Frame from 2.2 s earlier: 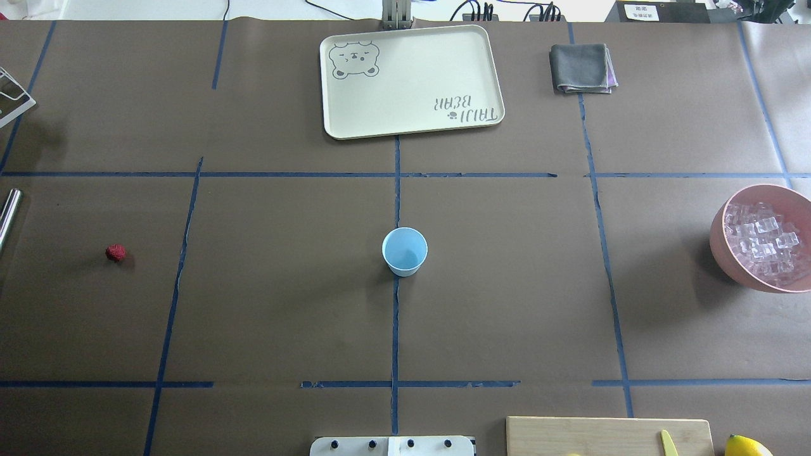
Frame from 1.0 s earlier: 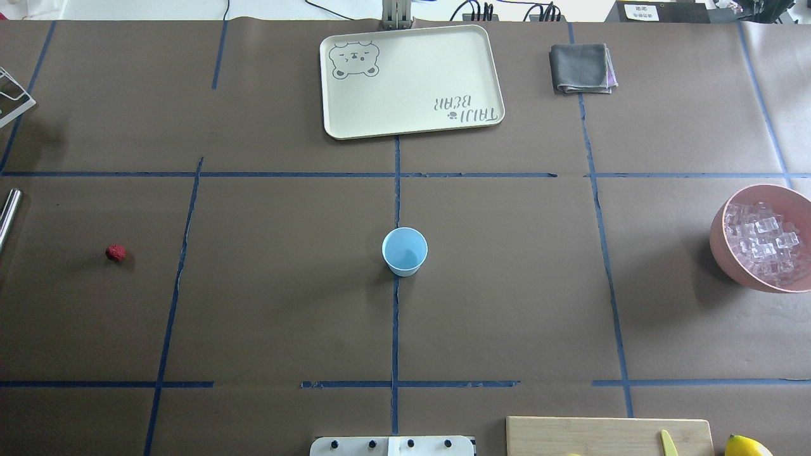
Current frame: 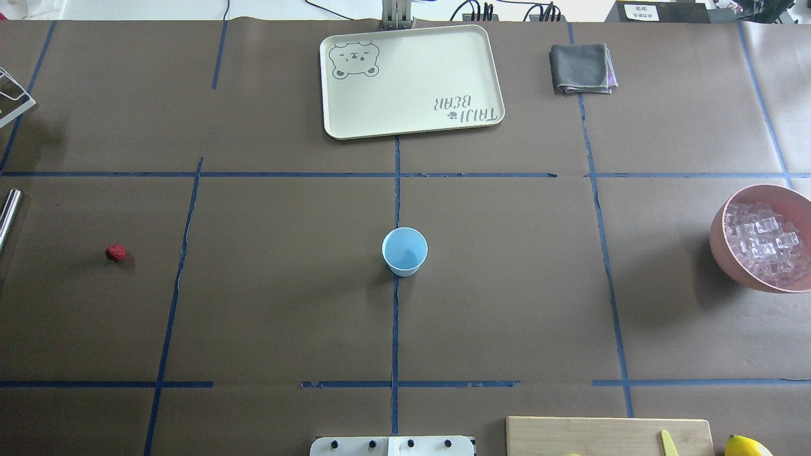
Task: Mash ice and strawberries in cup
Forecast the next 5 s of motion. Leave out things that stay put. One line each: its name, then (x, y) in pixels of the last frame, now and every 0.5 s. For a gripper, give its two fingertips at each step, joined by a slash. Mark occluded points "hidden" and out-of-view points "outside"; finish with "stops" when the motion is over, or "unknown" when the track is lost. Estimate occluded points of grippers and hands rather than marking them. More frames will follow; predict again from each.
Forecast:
clear ice cube: (760, 248) (760, 248) (760, 248) (760, 248) (760, 248) (760, 248) (760, 248) (754, 242) (709, 216) (600, 206) (467, 223)
robot's right gripper: outside (788, 241)/outside (768, 246)/outside (752, 243)/(801, 257) (747, 241)/(793, 256) (742, 238)/(784, 255) (746, 241)/(774, 254) (744, 238)/(759, 245) (713, 207)/(728, 214) (603, 194)/(618, 203) (446, 217)/(461, 227)

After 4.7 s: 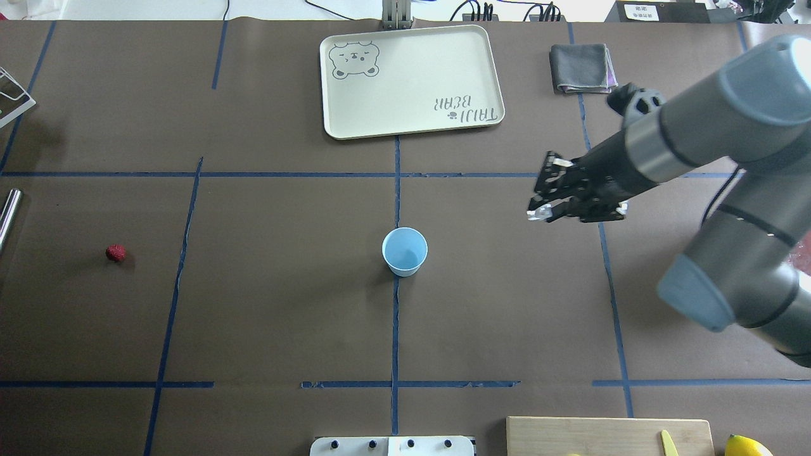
clear ice cube: (539, 214) (422, 229) (405, 238) (401, 247) (404, 260) stops
robot's right gripper: (536, 205)/(551, 214) (410, 222)/(424, 232) (383, 236)/(397, 245) (392, 240)/(407, 250) (398, 224)/(438, 250) (530, 196)/(579, 218) (681, 216)/(732, 217) (745, 242)/(795, 234) (764, 252)/outside (766, 253)/outside (770, 248)/(810, 242)

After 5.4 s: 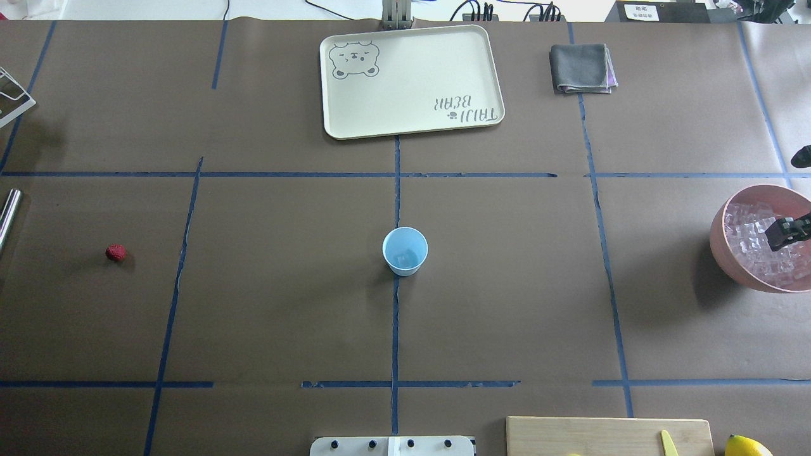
clear ice cube: (783, 242) (780, 241) (776, 241) (754, 238) (633, 237) (449, 244) (413, 248) (411, 252) stops
robot's right gripper: (773, 246)/outside (774, 247)/(809, 242) (777, 244)/(790, 242) (737, 238)/(749, 237) (585, 226)/(597, 229) (432, 243)/(444, 247) (404, 246)/(416, 251) (394, 243)/(427, 256) (454, 225)/(503, 243) (625, 222)/(674, 221) (737, 215)/(784, 199)

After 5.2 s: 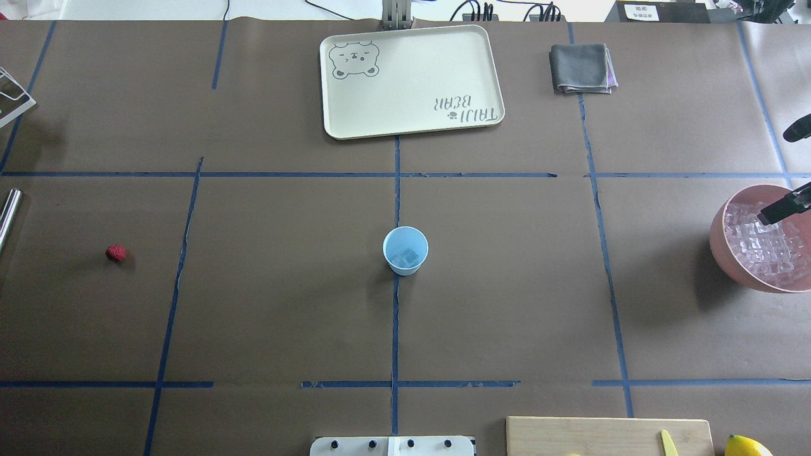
clear ice cube: (765, 225) (765, 225) (765, 225) (765, 225) (764, 226) (760, 229) (729, 208) (580, 217) (449, 235) (410, 246) (405, 253)
robot's right gripper: (761, 219)/(805, 198) (756, 223)/(797, 201) (751, 230)/(792, 209) (744, 235)/(786, 215) (747, 236)/(777, 223) (757, 235)/(768, 230) (725, 212)/(737, 208) (578, 212)/(590, 213) (428, 239)/(441, 243) (402, 244)/(414, 248) (399, 247)/(419, 253)

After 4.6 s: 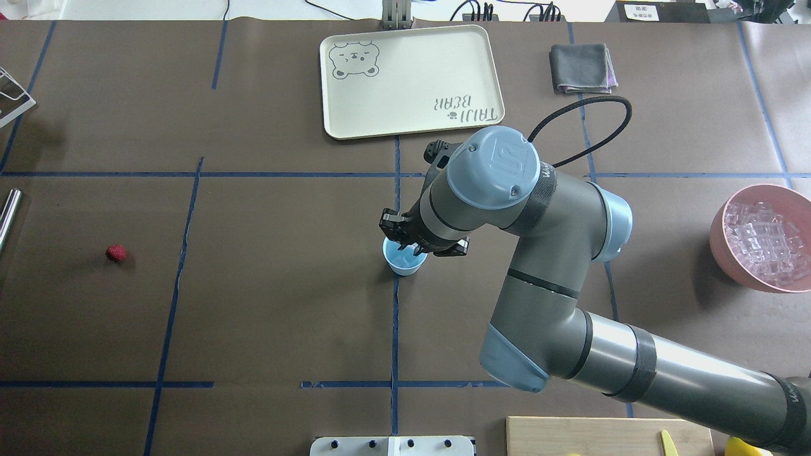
red strawberry: (117, 253) (117, 253) (117, 253) (117, 253) (117, 253) (117, 253) (116, 253) (115, 253) (114, 253) (126, 251) (160, 244)
robot's left gripper: outside outside outside outside (36, 219)/(82, 223) (85, 234)/(129, 235) (90, 241)/(135, 241) (85, 246)/(131, 246) (89, 249)/(131, 249) (107, 252)/(122, 253) (152, 244)/(166, 241)
robot's right gripper: (402, 245)/(414, 249) (397, 246)/(421, 254) (417, 224)/(465, 242) (592, 170)/(642, 183) (702, 171)/(751, 176) (712, 176)/(761, 180) stops

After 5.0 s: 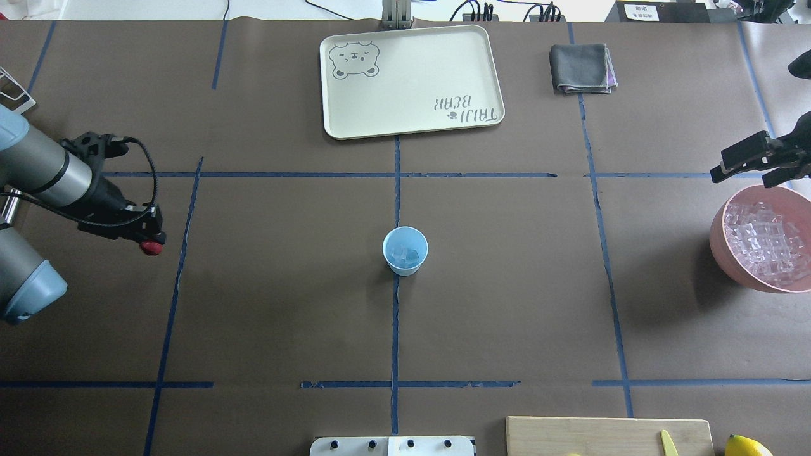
red strawberry: (151, 246) (290, 222) (389, 239) (405, 256) (411, 260) (412, 250) stops
robot's left gripper: (146, 246)/(160, 244) (292, 219)/(306, 213) (383, 239)/(398, 234) (394, 245)/(410, 239) (382, 244)/(420, 231) (291, 203)/(329, 188) (91, 179)/(125, 175) outside/(18, 188) outside/(8, 200) outside/(13, 212) outside/(26, 224)
robot's right gripper: (712, 178)/(761, 183) (719, 176)/(767, 181) (719, 178)/(768, 182) (717, 175)/(765, 179) (717, 175)/(766, 178) (727, 179)/(775, 180) (740, 183)/(789, 181) (741, 183)/(790, 181) (743, 188)/(792, 185) stops

